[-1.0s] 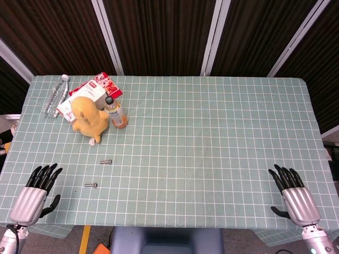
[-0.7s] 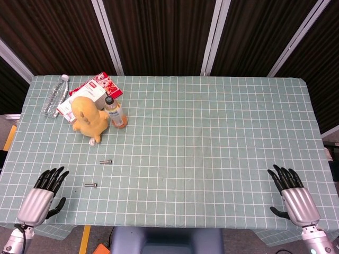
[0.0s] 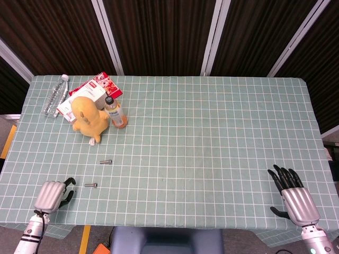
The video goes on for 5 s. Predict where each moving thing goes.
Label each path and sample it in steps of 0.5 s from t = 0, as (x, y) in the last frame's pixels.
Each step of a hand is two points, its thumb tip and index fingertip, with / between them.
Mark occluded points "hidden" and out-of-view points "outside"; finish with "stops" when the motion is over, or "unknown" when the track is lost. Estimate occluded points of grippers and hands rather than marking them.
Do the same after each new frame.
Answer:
silver bolt: (91, 185) (91, 185) (91, 185) (92, 185) (95, 185) (98, 184) (101, 184) stops
left robot hand: (73, 191)/(75, 184) (81, 188)/(83, 180) (85, 187)/(87, 181) (86, 187)/(87, 183) (89, 186)/(90, 183) (92, 186)/(93, 183) (97, 186)/(97, 182) (100, 185)/(101, 181) (98, 181)/(100, 175) (98, 171)/(98, 163) (100, 166)/(100, 158)

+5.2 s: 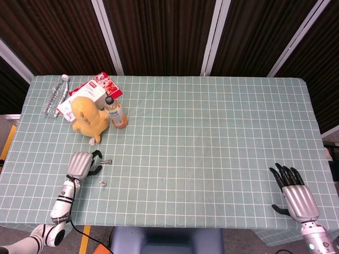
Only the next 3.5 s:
left robot hand: (101, 166)/(101, 158) (102, 165)/(103, 158) (103, 164)/(104, 160) (104, 164)/(105, 161) (105, 165)/(106, 161) (107, 165)/(107, 161) (101, 168)/(103, 158) (91, 171)/(95, 152)

